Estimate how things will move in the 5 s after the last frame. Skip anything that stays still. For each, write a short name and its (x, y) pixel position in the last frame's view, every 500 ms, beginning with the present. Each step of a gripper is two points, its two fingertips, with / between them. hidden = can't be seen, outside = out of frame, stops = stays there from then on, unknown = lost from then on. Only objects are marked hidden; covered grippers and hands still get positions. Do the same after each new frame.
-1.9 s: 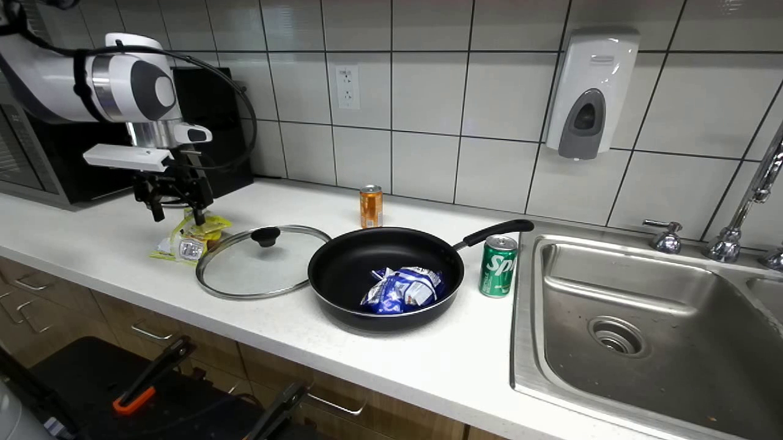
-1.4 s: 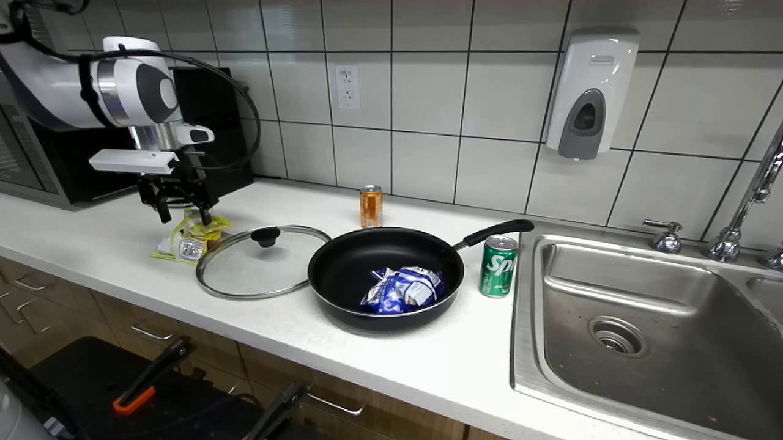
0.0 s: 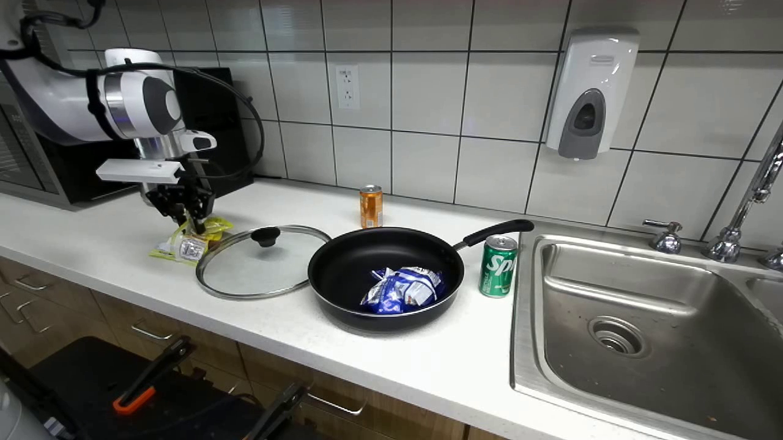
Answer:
yellow snack bag: (192, 240) (192, 238) (193, 228) (201, 210) (214, 201) (230, 202) (253, 206) (289, 215) (325, 223) (357, 231) (381, 238)
gripper: (201, 232)/(186, 231) (194, 230)/(194, 230) (193, 220)/(192, 220) (201, 199)/(201, 199) (217, 193)/(217, 193) (232, 192)/(231, 192) (253, 198)/(253, 198) (287, 204)/(287, 204) (338, 211)/(338, 211) (364, 216)/(364, 215) (383, 225)/(382, 225)

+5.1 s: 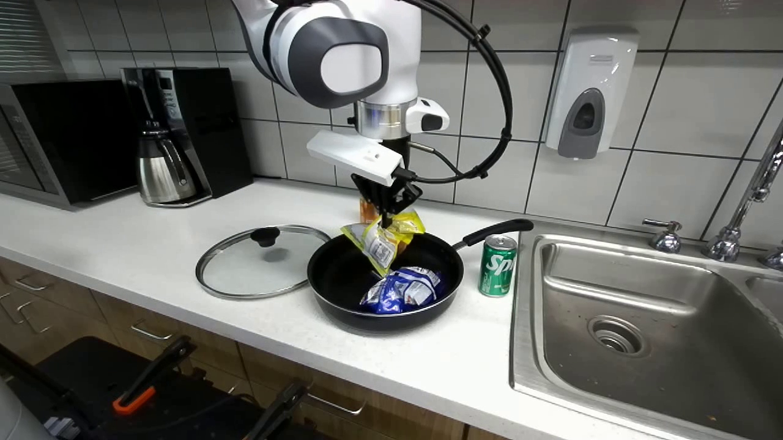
yellow snack bag: (384, 238) (394, 236) (401, 242) stops
gripper: (386, 226)/(386, 226) (401, 223)/(400, 223) (402, 225)/(399, 224) (407, 230)/(385, 215) (403, 224)/(366, 207) (377, 209)/(336, 199) (337, 195)/(293, 188) (319, 199)/(274, 193) stops

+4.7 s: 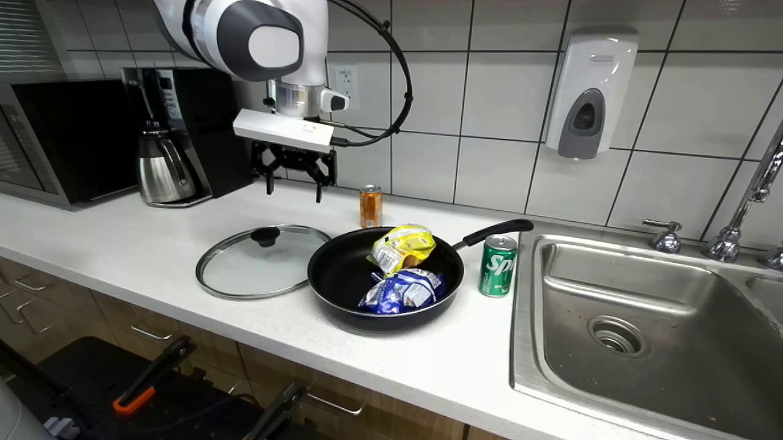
glass lid with black knob: (264, 260) (264, 260) (264, 260) (264, 260) (264, 260) (264, 260) (264, 260) (265, 260) (262, 258) (256, 248) (254, 235)
gripper: (318, 200)/(272, 194) (311, 205)/(267, 199) (289, 215)/(245, 209) (280, 226)/(238, 219) (283, 230)/(242, 224) (285, 234)/(245, 228) (289, 240)/(250, 234) (285, 240)/(256, 236) (280, 238)/(254, 235) (264, 228)/(237, 226) (268, 216)/(240, 214)

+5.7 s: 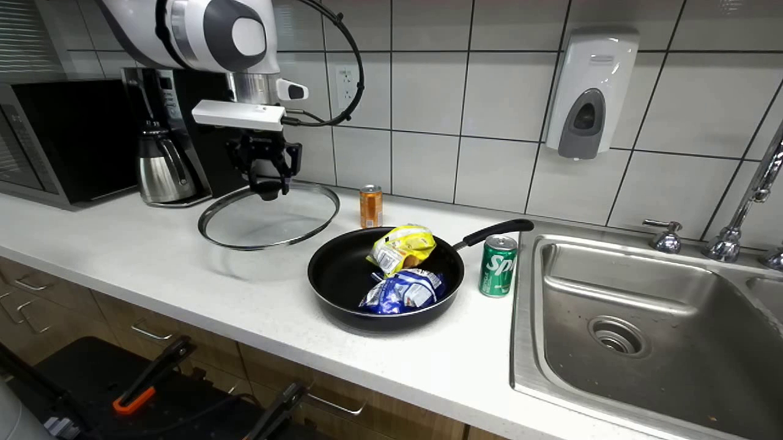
glass lid with black knob: (269, 215) (294, 215) (324, 225) (354, 239) (373, 249) (383, 253) (388, 258) (392, 263) (386, 261) (383, 264) (384, 268)
gripper: (285, 193)/(257, 191) (309, 192)/(280, 190) (343, 198)/(312, 194) (374, 212)/(342, 208) (394, 223)/(359, 218) (404, 225)/(369, 220) (409, 233)/(376, 227) (412, 236)/(380, 231) (407, 234)/(375, 230) (399, 241)/(367, 237) (404, 241)/(371, 238)

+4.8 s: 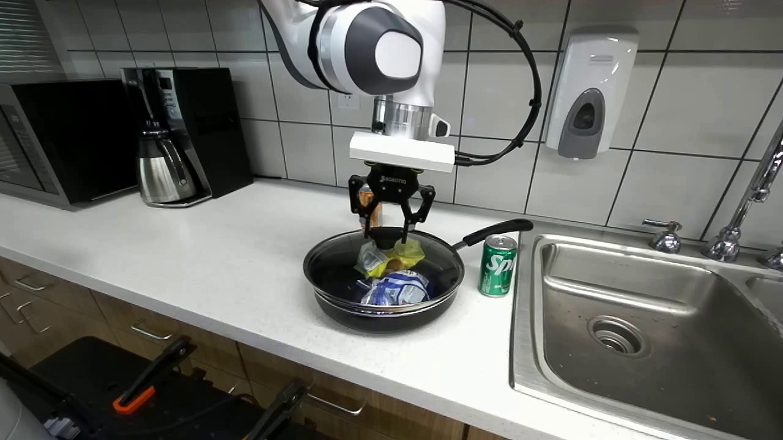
gripper: (402, 242)/(370, 238) (405, 241)/(372, 238) (407, 239)/(374, 237) (404, 241)/(371, 239) (402, 240)/(370, 238) (404, 238)/(368, 235) (411, 212)/(362, 211) (399, 205)/(349, 204) (387, 213)/(333, 211) (380, 220)/(325, 216) (380, 221)/(325, 217)

